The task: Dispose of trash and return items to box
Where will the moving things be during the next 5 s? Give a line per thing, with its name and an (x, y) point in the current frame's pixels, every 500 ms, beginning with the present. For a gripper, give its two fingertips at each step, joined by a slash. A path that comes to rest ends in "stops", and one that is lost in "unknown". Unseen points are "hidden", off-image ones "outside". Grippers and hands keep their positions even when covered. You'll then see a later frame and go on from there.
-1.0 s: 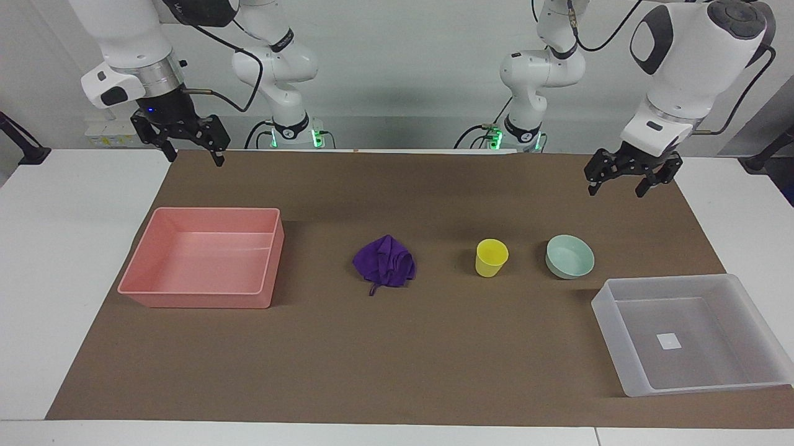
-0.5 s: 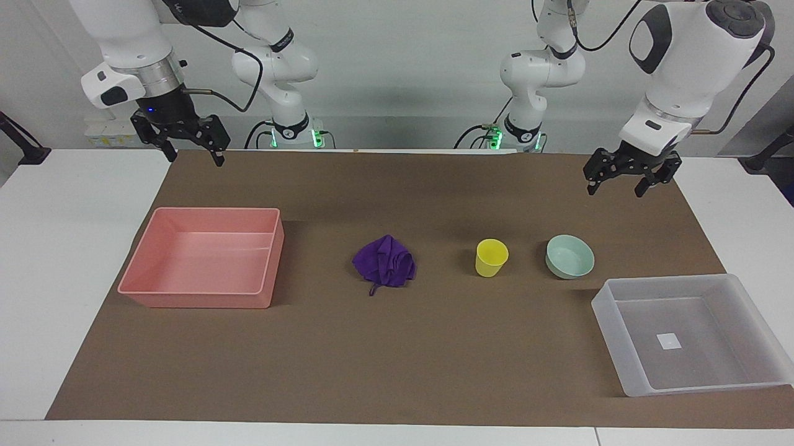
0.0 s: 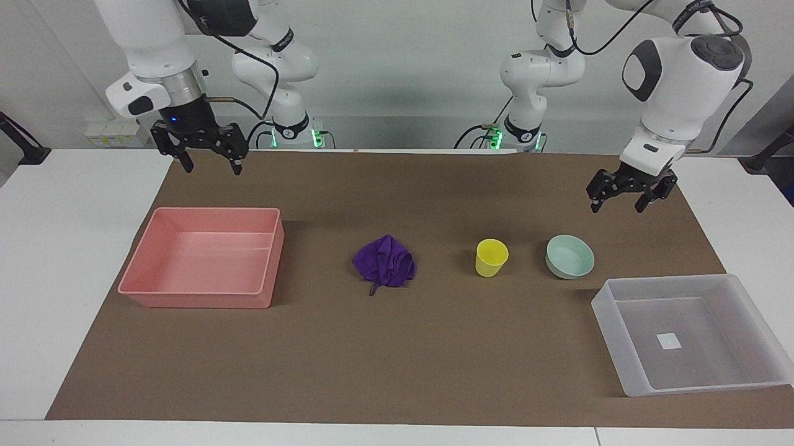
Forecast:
crumpled purple cloth: (385, 263) (385, 263) (385, 263) (385, 265) (386, 265) (384, 263) (359, 248) (315, 235) (228, 238) (207, 252) (215, 262)
pale green bowl: (569, 256) (569, 256) (569, 256) (567, 256) (580, 258) (628, 266) (669, 309) (676, 334) (670, 340) stops
robot's left gripper: (595, 210)/(635, 210) (585, 236)/(620, 234) (573, 253)/(606, 251) (578, 262)/(590, 261) (599, 250)/(601, 250) (652, 261)/(654, 261) (693, 313)/(694, 312) (695, 334)/(697, 334) (684, 337)/(698, 335) (656, 309)/(696, 307) (553, 264)/(590, 264)
robot's right gripper: (190, 168)/(234, 171) (295, 221)/(336, 220) (353, 253)/(389, 249) (373, 270)/(406, 265) (372, 270)/(397, 266) (379, 264)/(382, 263) (353, 240)/(357, 240) (293, 225)/(298, 225) (206, 232)/(210, 232) (199, 256)/(203, 256) (208, 261)/(212, 261)

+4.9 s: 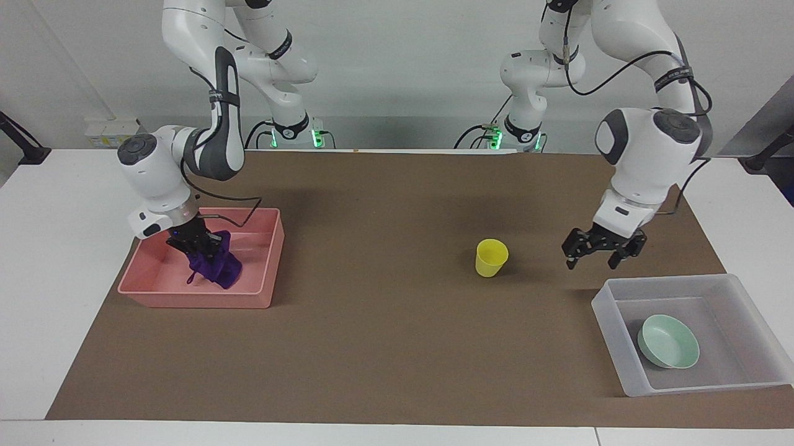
yellow cup: (491, 258) (491, 258) (495, 259) (515, 269) (590, 286) (660, 303) (695, 326) (687, 342) stops
robot's left gripper: (574, 268)/(612, 267) (506, 262)/(541, 264) (499, 269)/(513, 270) (525, 270)/(527, 270) (619, 286)/(620, 286) (700, 309)/(701, 308) (704, 335)/(705, 334) (689, 335)/(701, 330) (670, 304)/(707, 298) (597, 255)/(639, 258) (591, 208)/(634, 211)
robot's right gripper: (206, 260)/(210, 260) (197, 262)/(220, 263) (201, 249)/(239, 251) (200, 212)/(241, 214) (176, 174)/(220, 177) (168, 161)/(212, 164) stops

